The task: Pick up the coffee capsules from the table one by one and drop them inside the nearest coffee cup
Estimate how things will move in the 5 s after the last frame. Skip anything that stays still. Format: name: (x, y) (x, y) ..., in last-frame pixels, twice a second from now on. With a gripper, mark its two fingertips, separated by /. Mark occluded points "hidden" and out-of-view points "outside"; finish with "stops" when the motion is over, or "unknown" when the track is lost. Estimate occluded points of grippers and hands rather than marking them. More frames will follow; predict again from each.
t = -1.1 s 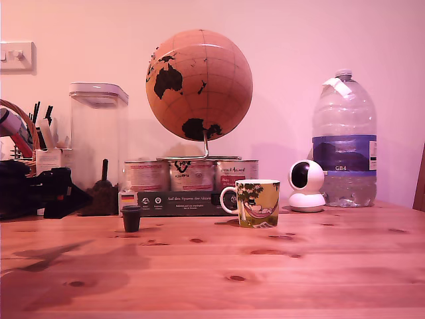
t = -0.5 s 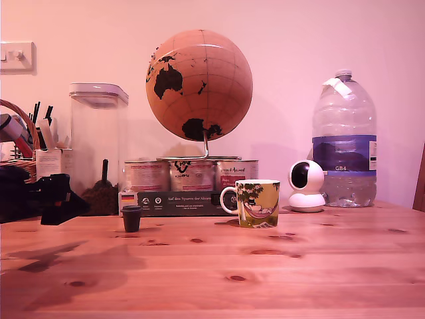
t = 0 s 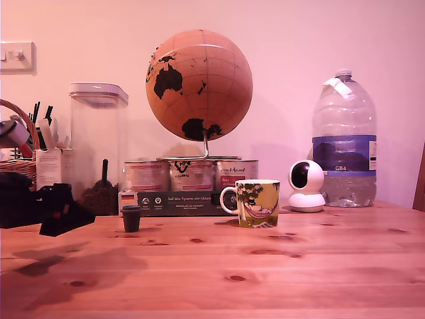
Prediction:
black coffee capsule: (131, 218) (131, 218) (131, 218) (131, 218) (131, 218) hidden (131, 218) (135, 219) (141, 220) (148, 190) (171, 132)
gripper: (65, 213)/(94, 215) (65, 215)/(95, 217) (93, 218)/(122, 221) (107, 217)/(135, 220) (116, 224)/(143, 227) (124, 222)/(150, 225) (126, 221)/(147, 223) (132, 221)/(142, 222) (143, 221)/(152, 222) (151, 194)/(159, 194) (172, 135)/(181, 134)

